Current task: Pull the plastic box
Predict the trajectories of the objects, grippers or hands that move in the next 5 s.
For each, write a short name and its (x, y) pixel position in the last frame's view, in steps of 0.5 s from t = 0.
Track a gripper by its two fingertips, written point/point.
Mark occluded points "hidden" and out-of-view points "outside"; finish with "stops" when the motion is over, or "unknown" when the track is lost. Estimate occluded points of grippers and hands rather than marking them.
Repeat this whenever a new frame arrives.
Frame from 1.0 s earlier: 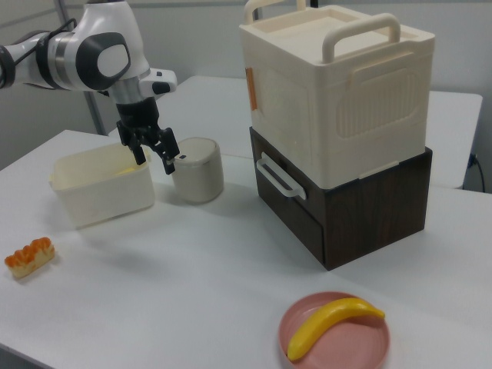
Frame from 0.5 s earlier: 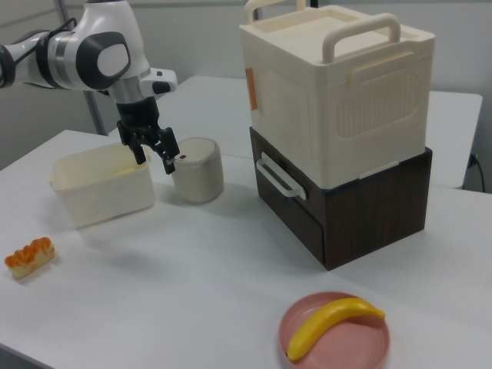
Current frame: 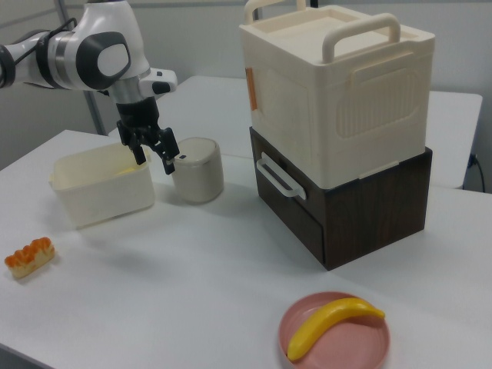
white plastic box: (104, 183) (104, 183) (104, 183) (104, 183) (104, 183) (103, 183) (98, 182) (98, 185) (103, 189) (105, 194) (104, 198)
black robot gripper: (141, 162)/(170, 171) (141, 166)/(169, 176) (138, 168)/(164, 179) (125, 167)/(145, 180) (113, 167)/(126, 180) (104, 168)/(111, 182) (107, 177)/(111, 186) (110, 184)/(113, 190) (114, 188)/(116, 194) (115, 193)/(118, 198) (114, 196)/(118, 203)

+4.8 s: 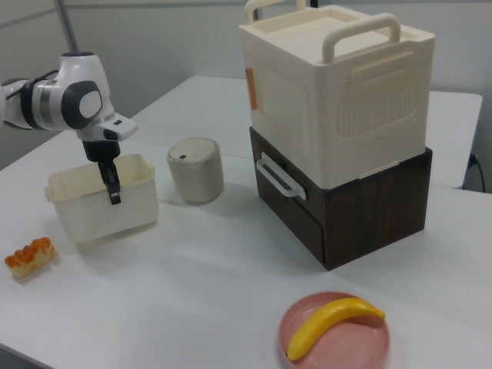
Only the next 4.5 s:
white plastic box: (104, 198) (104, 199) (104, 201) (104, 201) (106, 202) (110, 205) stops
black robot gripper: (114, 198)/(116, 203) (113, 194)/(121, 204) (113, 191)/(126, 206) (118, 191)/(132, 208) (124, 192)/(138, 210) (130, 194)/(144, 213) (128, 187)/(143, 204) (126, 179)/(141, 194) (135, 171)/(156, 184) (153, 164)/(181, 175)

